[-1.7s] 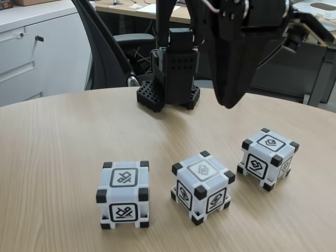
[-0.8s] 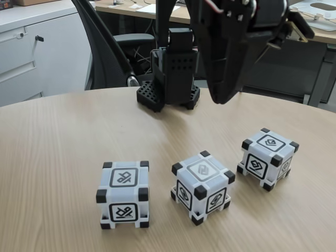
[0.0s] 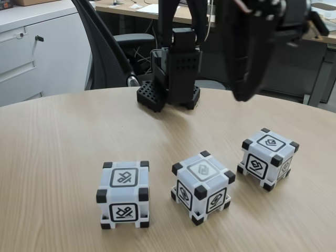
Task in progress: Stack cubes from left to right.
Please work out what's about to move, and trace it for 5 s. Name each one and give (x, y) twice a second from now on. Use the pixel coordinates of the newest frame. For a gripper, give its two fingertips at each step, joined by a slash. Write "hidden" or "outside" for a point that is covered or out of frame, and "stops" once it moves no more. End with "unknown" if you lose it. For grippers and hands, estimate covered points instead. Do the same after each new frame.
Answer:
gripper: (233, 104)/(233, 104) (266, 97)/(266, 97) (270, 104)/(271, 104) (269, 104)/(269, 104) (268, 106)/(309, 123) (248, 109)/(292, 139) (247, 109)/(291, 140) (243, 118)/(284, 152) (229, 128)/(264, 167) (236, 138)/(273, 176) (234, 144)/(268, 183)

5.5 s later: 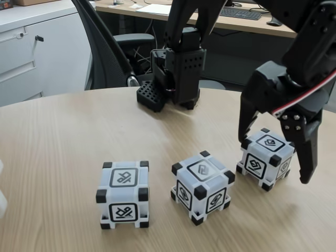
white cube with heart-like symbol: (267, 159) (267, 159) (263, 157) (268, 147) (289, 115) (263, 100) (189, 106) (135, 102) (124, 116) (121, 133) (120, 148)
gripper: (242, 141)/(278, 178) (245, 141)/(277, 175) (244, 142)/(263, 164) (245, 142)/(263, 163) (267, 121)/(293, 137) (262, 101)/(290, 112) (192, 109)/(210, 124) (136, 105)/(143, 122) (133, 111)/(136, 130) (134, 124)/(138, 146) (128, 140)/(132, 163)

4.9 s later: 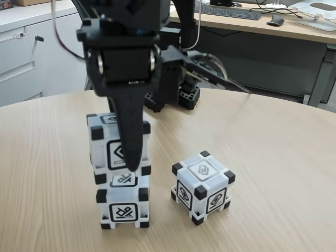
white cube with heart-like symbol: (119, 148) (122, 148) (124, 149) (124, 150) (125, 156) (125, 156) (126, 155) (127, 154) (128, 154) (129, 154) (134, 153)
gripper: (127, 137)/(132, 159) (128, 140)/(132, 163) (130, 140)/(133, 164) (132, 141)/(136, 164) (131, 139)/(141, 180) (133, 139)/(141, 182) (147, 135)/(157, 176) (146, 134)/(159, 176) (143, 135)/(155, 178) (143, 135)/(153, 179) (164, 136)/(181, 180)

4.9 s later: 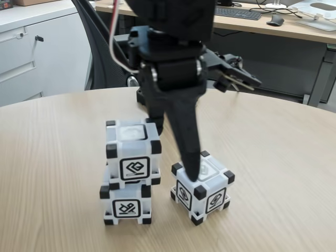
white cube with paperclip symbol: (202, 187) (202, 187) (202, 187) (202, 187) (203, 189) (203, 190) (198, 185) (198, 183) (212, 172) (242, 148) (269, 116)
gripper: (160, 136)/(176, 180) (178, 137)/(201, 180) (177, 144)/(200, 188) (181, 156)/(211, 199) (195, 162)/(229, 204) (195, 167)/(226, 208) (192, 170)/(217, 205) (193, 169)/(208, 194) (199, 165)/(213, 191) (239, 153)/(262, 176) (257, 128)/(287, 144)

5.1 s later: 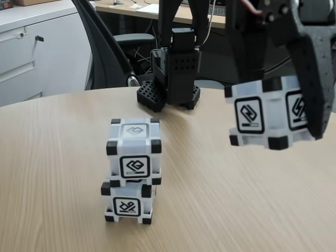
white cube with paperclip symbol: (273, 112) (179, 93) (147, 72) (144, 68) (147, 79) (121, 78) (120, 83) (122, 89) (124, 94) (128, 100) (132, 106)
gripper: (255, 126)/(285, 142) (180, 111)/(191, 127) (158, 107)/(158, 124) (158, 85)/(157, 95) (160, 92)/(159, 107) (140, 92)/(135, 107) (139, 92)/(134, 107) (140, 92)/(136, 107) (139, 101)/(136, 118) (138, 100)/(139, 124) (138, 98)/(145, 132)

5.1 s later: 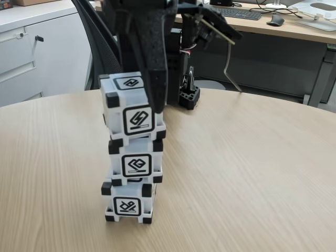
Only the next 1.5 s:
gripper: (138, 97)/(147, 133) (138, 97)/(142, 134) (152, 99)/(159, 137) (172, 107)/(187, 151)

